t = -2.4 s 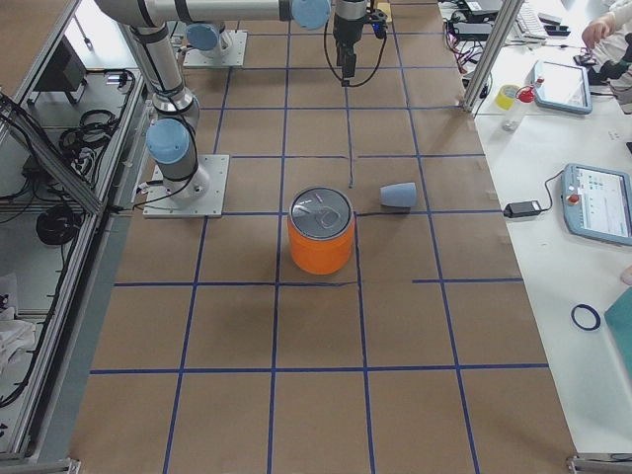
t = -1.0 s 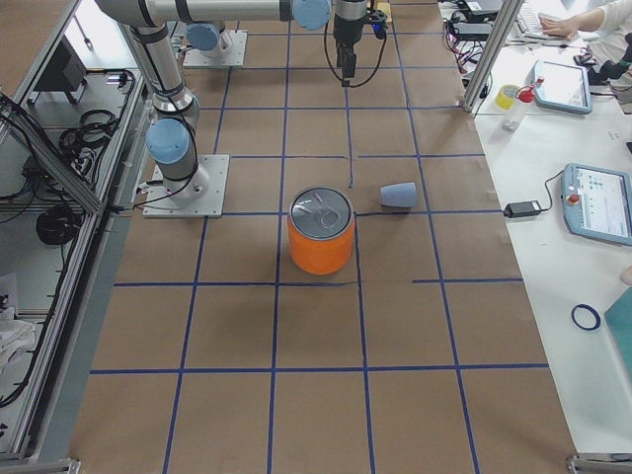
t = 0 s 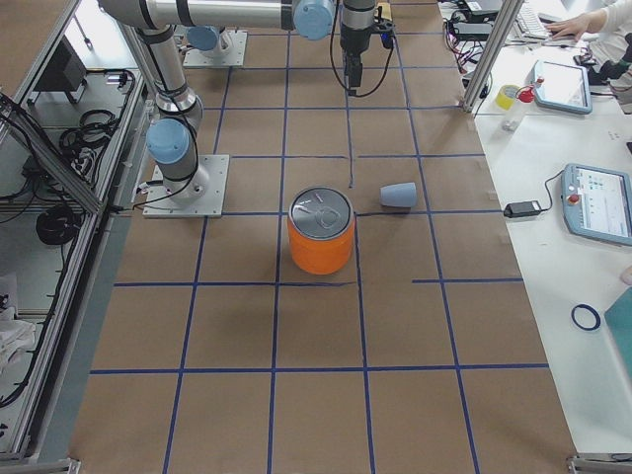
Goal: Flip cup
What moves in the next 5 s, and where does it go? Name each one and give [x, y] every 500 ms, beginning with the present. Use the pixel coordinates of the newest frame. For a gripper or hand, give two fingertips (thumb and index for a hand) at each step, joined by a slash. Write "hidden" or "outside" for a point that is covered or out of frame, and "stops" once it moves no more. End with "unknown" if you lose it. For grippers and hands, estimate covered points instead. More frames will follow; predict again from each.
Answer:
light blue cup: [399, 196] [399, 196] [399, 196] [399, 196] [399, 196] [399, 196] [399, 196] [399, 196] [399, 195] [401, 183] [397, 138]
hand on the right: [553, 28]/[546, 29] [553, 27]/[546, 29] [554, 27]/[547, 30] [563, 21]/[556, 24] [578, 11]/[572, 12] [577, 10]/[570, 12] stops
robot's right gripper: [348, 77]/[351, 96] [352, 97]/[355, 113] [373, 119]/[376, 135] [388, 147]/[393, 167] [392, 168]/[396, 188] [390, 178]/[394, 199] [389, 183]/[393, 203] [390, 189]/[393, 209] [395, 193]/[398, 212] [398, 183]/[400, 200] [393, 137]/[401, 152]

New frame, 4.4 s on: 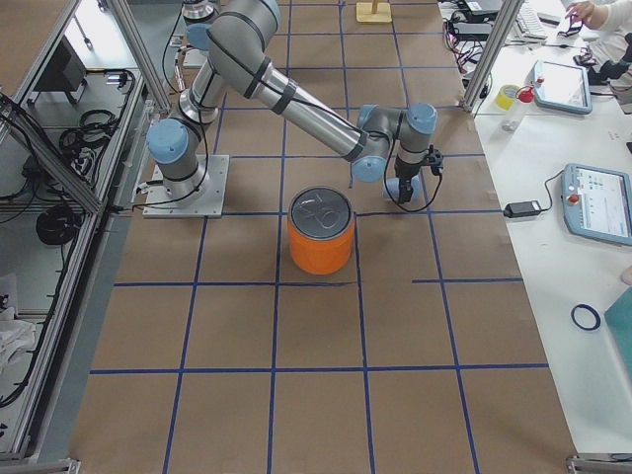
light blue cup: [401, 188] [397, 143] [390, 112] [380, 90] [372, 86] [367, 85] stops
hand on the right: [574, 13]/[566, 16] [573, 9]/[565, 11] outside outside outside outside outside [581, 7]/[575, 4] outside outside outside
robot's right gripper: [397, 186]/[400, 203] [394, 143]/[401, 157] [385, 112]/[399, 122] [371, 91]/[389, 93] [362, 88]/[380, 84] [359, 92]/[376, 85] [356, 94]/[373, 88] [354, 93]/[375, 85] [357, 87]/[379, 81] [370, 80]/[394, 78] [384, 89]/[403, 100]

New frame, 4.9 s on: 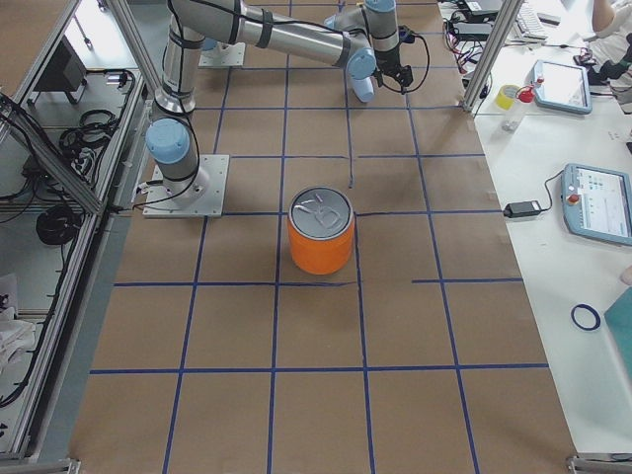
light blue cup: [362, 86] [362, 86] [362, 86] [362, 86] [362, 86] [362, 85] [361, 85] [369, 68] [378, 48] [380, 41] [379, 40]
robot's left gripper: outside outside/[345, 0] [350, 25]/[354, 31] [355, 53]/[360, 54] [357, 70]/[363, 67] [359, 78]/[365, 75] [364, 78]/[365, 77] [374, 65]/[375, 65] [385, 46]/[385, 46] [382, 31]/[382, 32] [379, 34]/[379, 35]
robot's right gripper: [382, 86]/[403, 93] [379, 90]/[387, 107] [368, 89]/[368, 108] [358, 84]/[357, 104] [355, 78]/[354, 98] [352, 74]/[351, 95] [345, 72]/[344, 93] [339, 73]/[337, 93] stops

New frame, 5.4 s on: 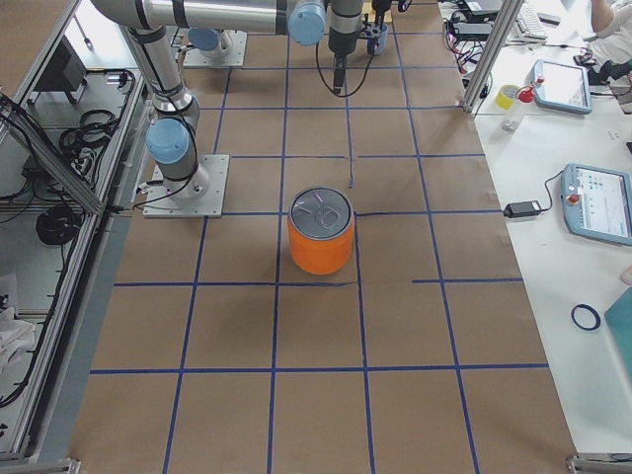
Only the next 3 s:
robot's left gripper: [377, 36]/[377, 38] [378, 30]/[378, 37] [376, 3]/[375, 15] outside outside outside outside

